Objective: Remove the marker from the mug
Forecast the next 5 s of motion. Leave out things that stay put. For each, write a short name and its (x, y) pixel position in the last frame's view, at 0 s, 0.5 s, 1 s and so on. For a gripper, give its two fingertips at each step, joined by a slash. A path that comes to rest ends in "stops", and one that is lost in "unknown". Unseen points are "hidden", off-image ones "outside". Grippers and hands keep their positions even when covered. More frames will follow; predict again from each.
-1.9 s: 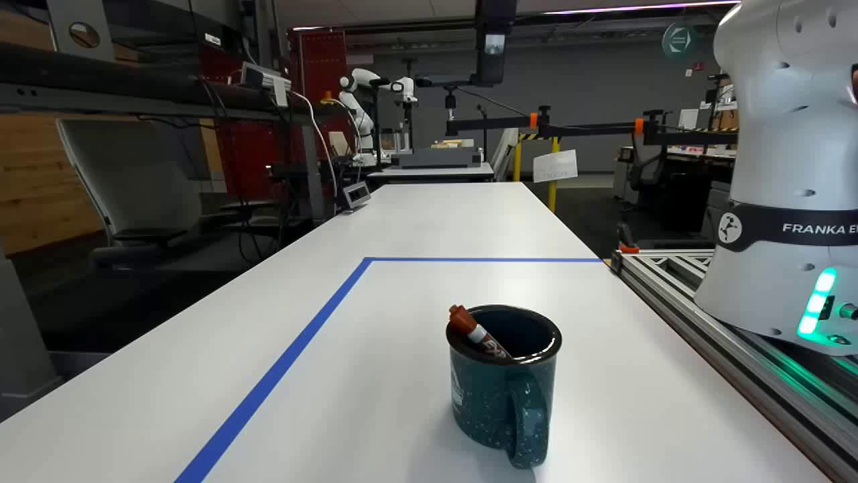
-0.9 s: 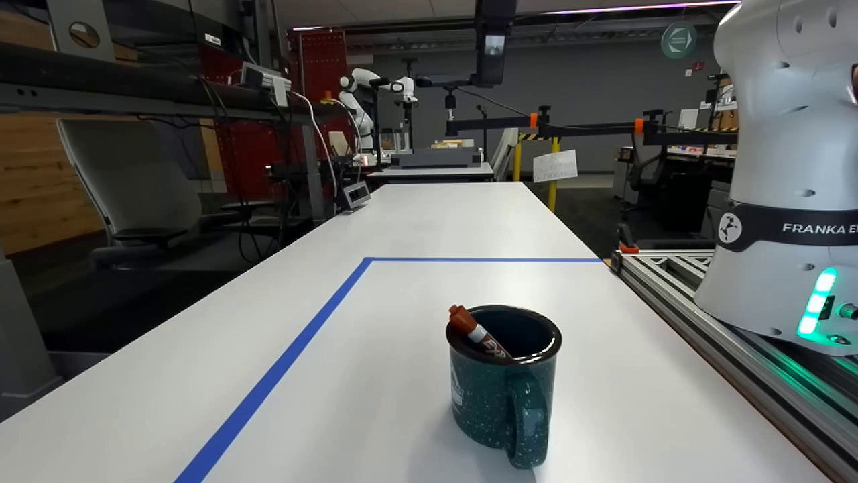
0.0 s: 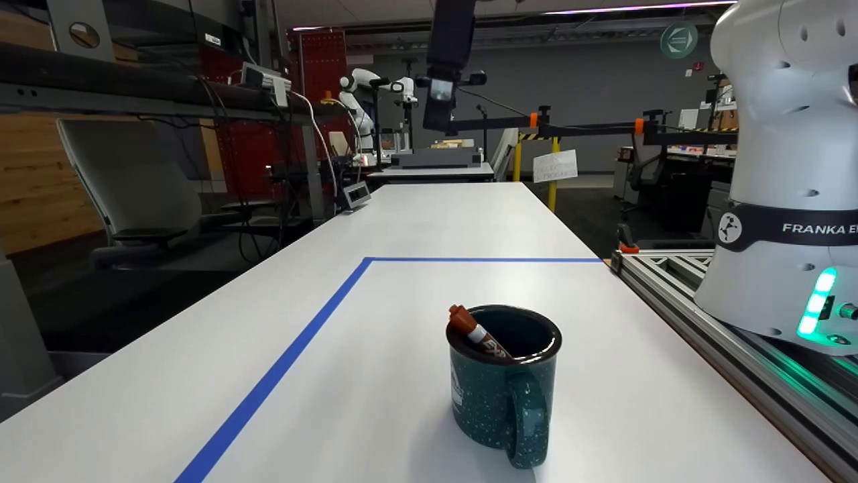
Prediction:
gripper: (438, 124)/(436, 130) (443, 151)/(439, 173) (450, 188)/(455, 216) (453, 211)/(464, 239) (455, 229)/(468, 261) (448, 249)/(463, 285) (454, 259)/(468, 299) (463, 275)/(481, 319) (450, 284)/(460, 326) (454, 303)/(460, 333) (451, 306)/(455, 332)

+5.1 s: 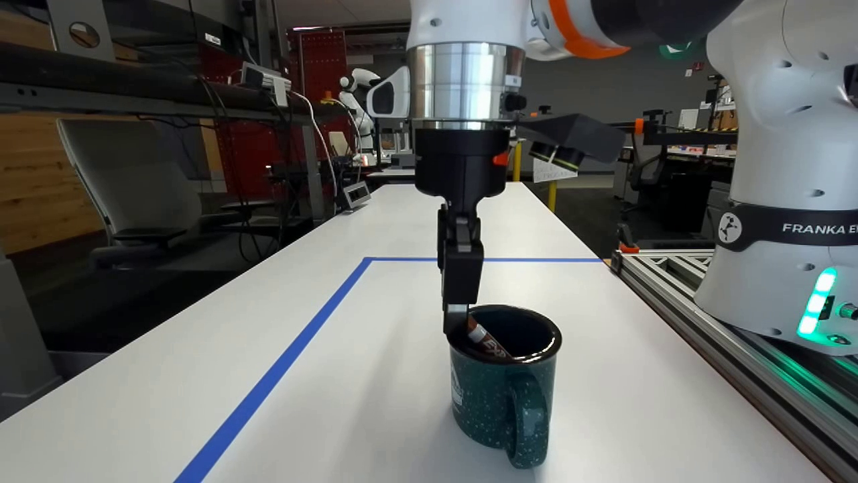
brown Expo marker: (496, 353) (493, 350) (492, 330) (490, 268) (468, 244) (475, 280) (473, 305) (466, 320) (459, 323) (455, 315) (448, 301)
gripper: (451, 309)/(454, 331) (448, 315)/(449, 325) (449, 291)/(450, 300) (451, 223)/(452, 228) (432, 201)/(430, 205) (449, 260)/(448, 266) (448, 301)/(448, 307) (419, 308)/(420, 315) (417, 315)/(419, 322) (422, 301)/(427, 319) (423, 242)/(427, 268)

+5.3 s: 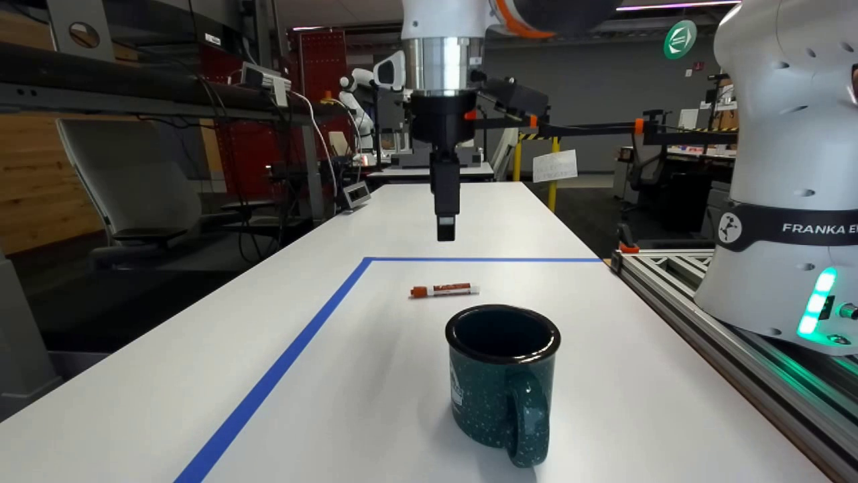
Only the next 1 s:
brown Expo marker: (444, 290) (440, 276) (437, 268)
gripper: (441, 212)/(445, 239) (464, 197)/(471, 222) (465, 196)/(473, 221)

